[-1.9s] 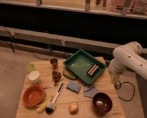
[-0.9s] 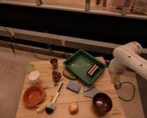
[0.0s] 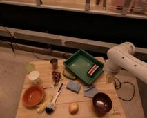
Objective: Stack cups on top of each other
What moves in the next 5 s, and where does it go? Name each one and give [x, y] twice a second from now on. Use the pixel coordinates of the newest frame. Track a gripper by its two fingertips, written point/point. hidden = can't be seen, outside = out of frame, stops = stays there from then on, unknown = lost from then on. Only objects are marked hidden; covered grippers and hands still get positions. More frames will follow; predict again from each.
robot gripper: [108, 84]/[111, 82] [98, 83]/[100, 81] [92, 83]/[95, 81] [90, 83]/[92, 81] [89, 84]/[92, 82] [87, 84]/[90, 83] [86, 84]/[88, 83] [85, 85]/[88, 83] [84, 85]/[87, 84] [83, 86]/[86, 84] [83, 87]/[85, 85]

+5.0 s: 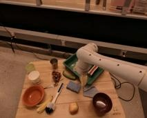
robot gripper: [83, 87]/[85, 85] [70, 86]/[73, 84] [57, 85]/[62, 83] [54, 81]/[57, 78] [52, 75]/[54, 73] [52, 70]/[55, 68] [55, 68]/[57, 66] [58, 67]/[61, 66] [61, 68]/[64, 66] [62, 70]/[65, 68] [62, 70]/[65, 69]

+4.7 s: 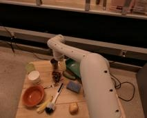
robot gripper: [62, 70]/[65, 69] [62, 70]/[64, 69] [61, 70]/[64, 69] [61, 70]/[64, 69] [60, 70]/[63, 69] [60, 70]/[63, 68] [60, 70]/[63, 68] [58, 69]/[62, 67] [57, 68]/[60, 66] [58, 68]/[61, 67] [60, 69]/[63, 67]

